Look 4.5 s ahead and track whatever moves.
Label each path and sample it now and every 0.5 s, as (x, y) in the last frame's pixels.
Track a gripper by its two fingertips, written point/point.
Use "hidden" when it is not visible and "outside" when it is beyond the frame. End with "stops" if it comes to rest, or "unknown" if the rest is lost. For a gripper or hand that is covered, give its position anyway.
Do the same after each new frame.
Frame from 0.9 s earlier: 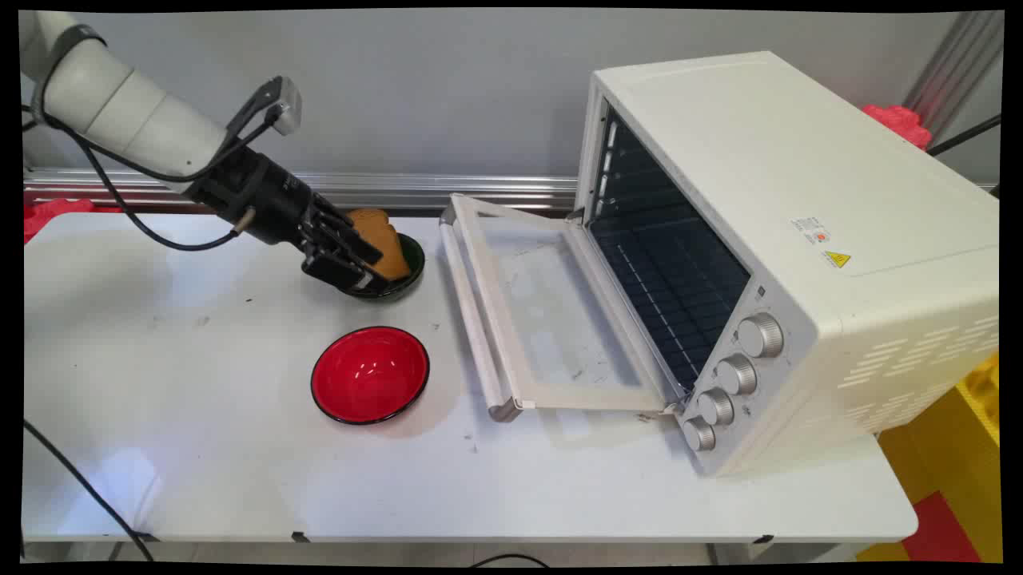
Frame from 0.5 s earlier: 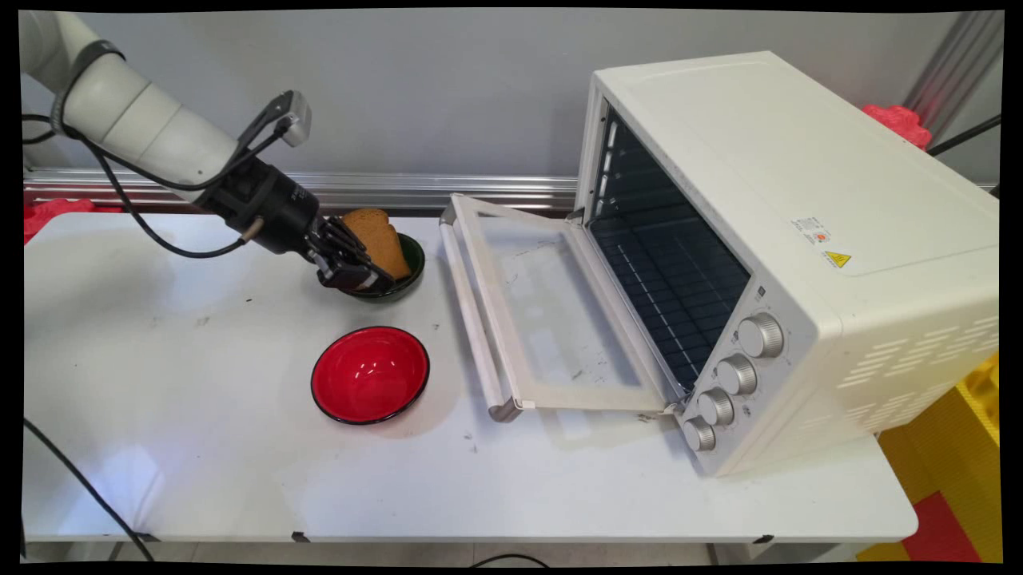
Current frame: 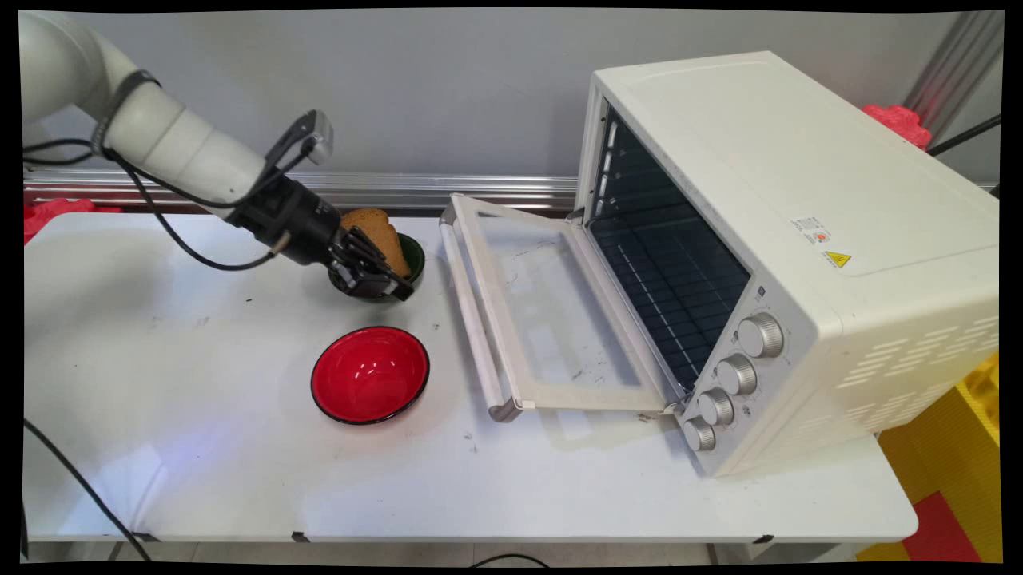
white oven door with glass window: (548, 303) (548, 303) (548, 303) (548, 303) (549, 300) (554, 294) (561, 286) (573, 276) (588, 267) (606, 257)
black robot gripper: (408, 295)/(409, 287) (430, 310)/(432, 302) (446, 319)/(447, 311) (462, 327)/(462, 319) (473, 324)/(473, 316) (483, 309)/(483, 301) (494, 291)/(492, 283) (512, 267)/(511, 259) (533, 248)/(532, 240) (551, 236)/(550, 228)

